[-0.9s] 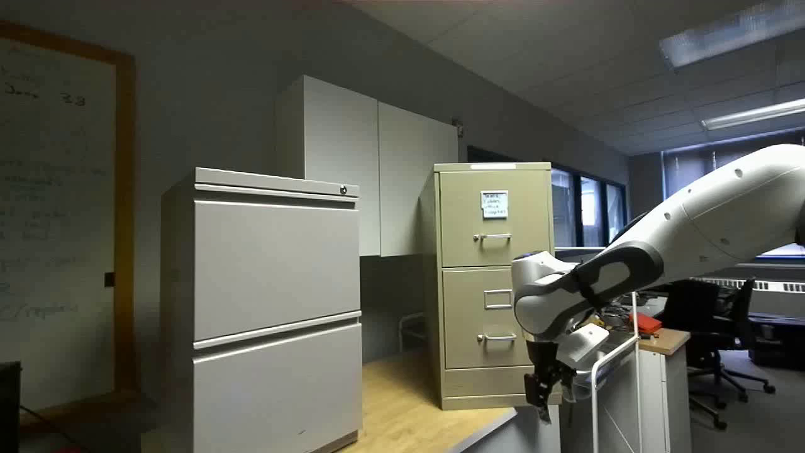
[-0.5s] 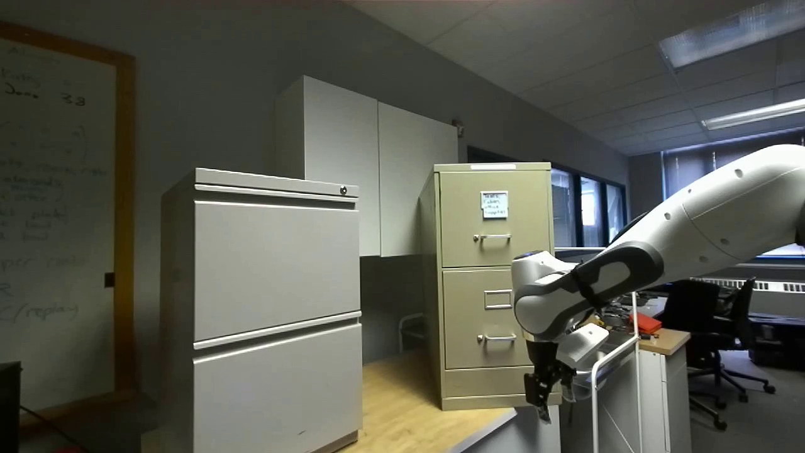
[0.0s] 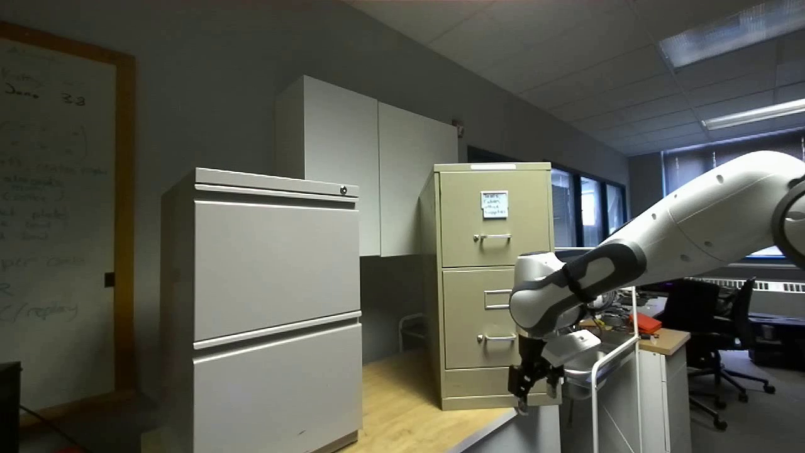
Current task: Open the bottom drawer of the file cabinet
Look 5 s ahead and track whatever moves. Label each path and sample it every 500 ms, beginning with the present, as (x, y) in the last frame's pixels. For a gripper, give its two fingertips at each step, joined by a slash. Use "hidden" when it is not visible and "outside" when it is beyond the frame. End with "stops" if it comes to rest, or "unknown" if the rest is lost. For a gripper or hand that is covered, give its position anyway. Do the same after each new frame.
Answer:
beige file cabinet drawer: (499, 318) (499, 318) (499, 318) (499, 318) (499, 318) (499, 318) (499, 318) (501, 320) (505, 324) (511, 328) (517, 334)
gripper: (551, 396)/(525, 408) (533, 382)/(502, 379) (530, 356)/(502, 340) (522, 346)/(500, 325) (524, 361)/(502, 340) (515, 354)/(501, 345) (513, 348)/(505, 346) (516, 349)/(507, 347) (523, 355)/(513, 353) (529, 362)/(520, 359) (538, 371)/(527, 367)

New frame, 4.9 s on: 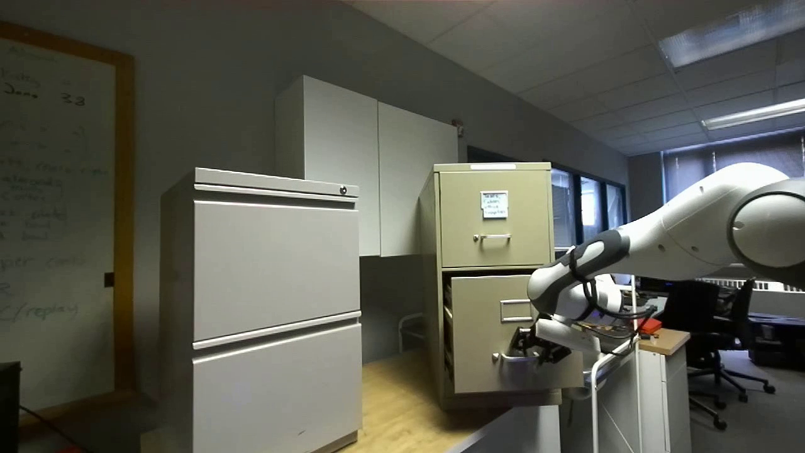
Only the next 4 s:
beige file cabinet drawer: (516, 332) (523, 339) (531, 347) (537, 352) stops
gripper: (535, 369)/(525, 365) (545, 380)/(534, 375) (555, 393)/(545, 387) (566, 406)/(555, 398) (577, 416)/(557, 402) (586, 420)/(550, 397) (579, 414)/(546, 388) (578, 412)/(546, 385) (588, 406)/(552, 384)

